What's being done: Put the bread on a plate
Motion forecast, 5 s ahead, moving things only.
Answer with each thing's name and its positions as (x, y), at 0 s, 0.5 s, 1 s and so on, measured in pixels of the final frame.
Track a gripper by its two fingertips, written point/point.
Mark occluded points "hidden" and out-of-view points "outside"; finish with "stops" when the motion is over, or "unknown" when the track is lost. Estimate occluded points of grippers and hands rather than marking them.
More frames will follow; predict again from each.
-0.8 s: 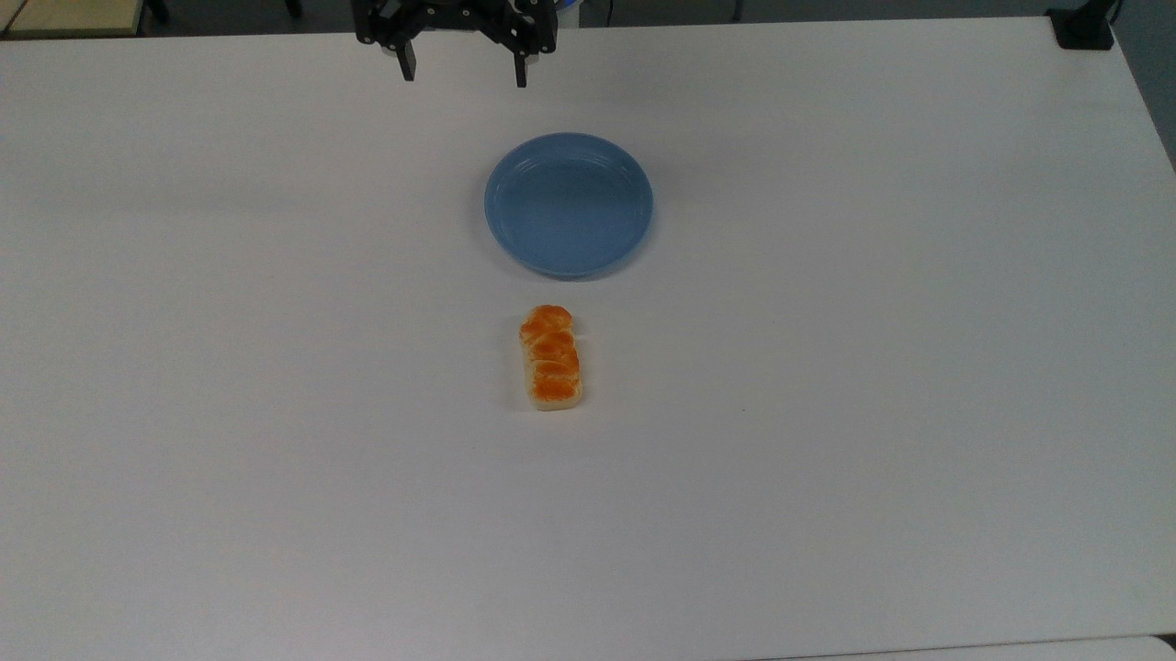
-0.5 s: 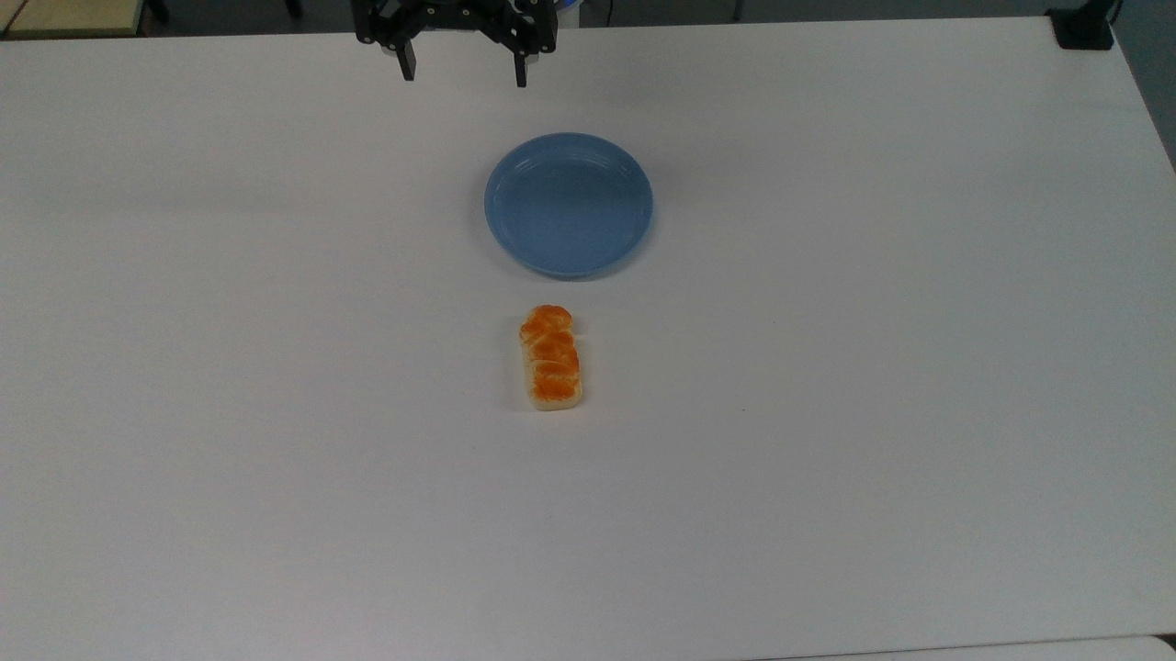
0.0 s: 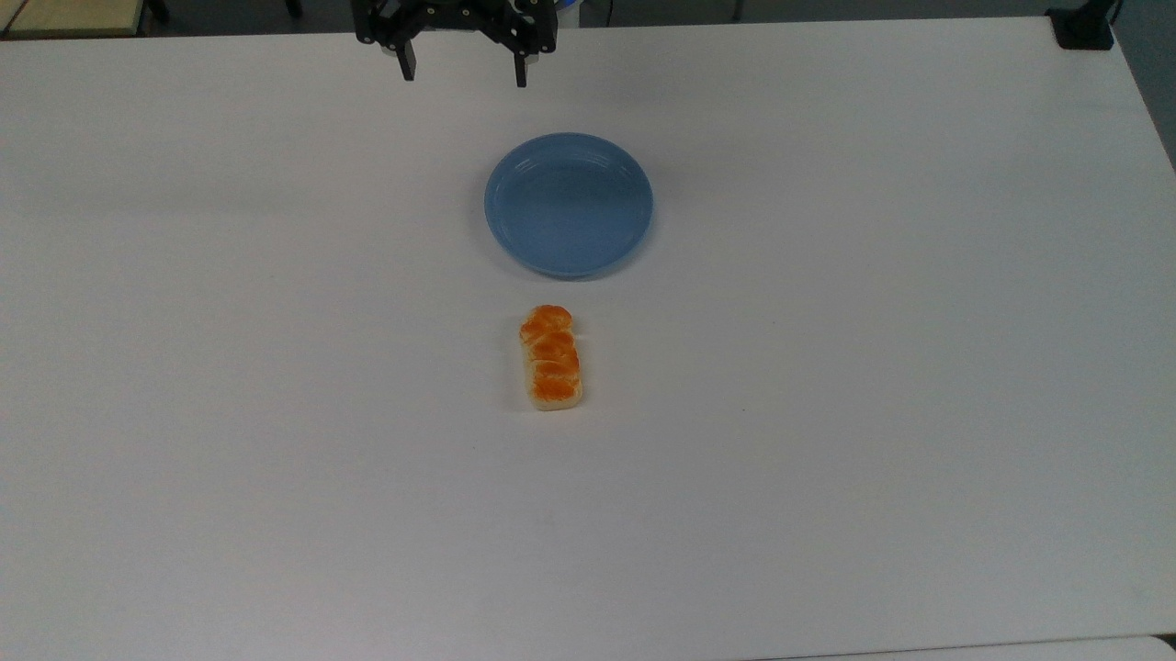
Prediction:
golden bread roll: (551, 358) (551, 358) (551, 358) (551, 358) (551, 358) (548, 361) (545, 303) (556, 223) (570, 188) (571, 204) (571, 206)
gripper: (415, 73)/(516, 78) (415, 98)/(515, 103) (444, 189)/(539, 188) (506, 302)/(591, 295) (515, 351)/(595, 344) (523, 367)/(570, 363) (522, 345)/(570, 344) (518, 209)/(563, 211) (550, 194)/(593, 194) (547, 212)/(600, 211) (525, 197)/(601, 200)

